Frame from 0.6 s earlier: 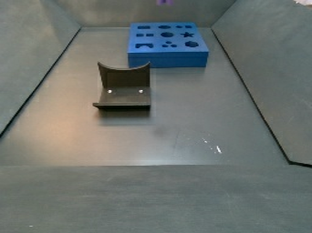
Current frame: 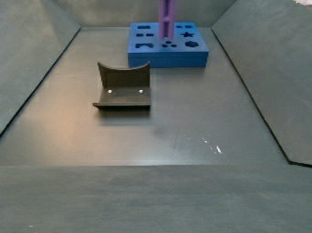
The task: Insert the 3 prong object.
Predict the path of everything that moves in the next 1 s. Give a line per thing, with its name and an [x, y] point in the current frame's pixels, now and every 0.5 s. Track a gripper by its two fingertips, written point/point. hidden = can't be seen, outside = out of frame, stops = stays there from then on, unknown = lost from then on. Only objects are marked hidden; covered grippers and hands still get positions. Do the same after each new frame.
purple three-prong peg: [167, 14] [170, 19] [172, 28]
robot gripper: outside [159, 1]/[184, 1] [161, 18]/[184, 18]

